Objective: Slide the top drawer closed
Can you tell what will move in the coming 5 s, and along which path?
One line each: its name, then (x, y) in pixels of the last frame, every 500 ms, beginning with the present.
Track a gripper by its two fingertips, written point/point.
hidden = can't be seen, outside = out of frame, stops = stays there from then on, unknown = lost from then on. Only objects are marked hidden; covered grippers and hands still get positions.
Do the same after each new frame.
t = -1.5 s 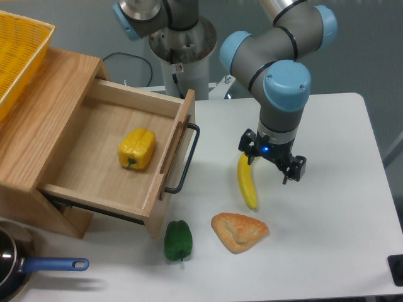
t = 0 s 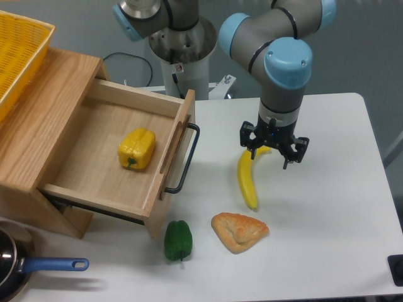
wooden drawer with black handle: (122, 151) (122, 151) (122, 151) (122, 151) (122, 151) (121, 151) (114, 149) (99, 145) (80, 140) (64, 136) (54, 133)
yellow bell pepper: (137, 148) (137, 148) (137, 148) (137, 148) (137, 148) (136, 148) (129, 147) (115, 143) (97, 138) (86, 135) hidden
gripper: (286, 165)/(254, 155) (265, 167)/(255, 164) (246, 166)/(240, 165) (228, 161)/(222, 159) (214, 161)/(208, 159) (203, 162)/(197, 160) (192, 162)/(186, 159) (177, 159)/(170, 157) (154, 160)/(148, 157) (137, 158)/(131, 155) (127, 157)/(121, 155)

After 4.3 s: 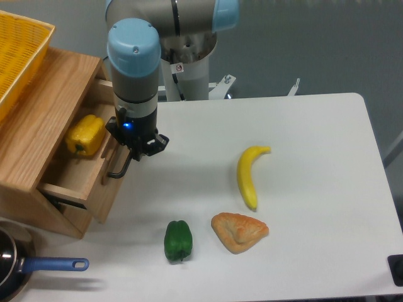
wooden drawer with black handle: (67, 137) (58, 134) (48, 131) (38, 128) (33, 127) (28, 126) stops
gripper: (142, 158)/(135, 156) (131, 158)/(124, 155) (119, 156)/(113, 153) (108, 154)/(102, 151) (103, 154)/(97, 151) (98, 154)/(93, 150) (94, 153)/(88, 150) (93, 153)/(87, 150) (112, 161)/(103, 157) (179, 164)/(160, 158) (253, 153)/(215, 143)

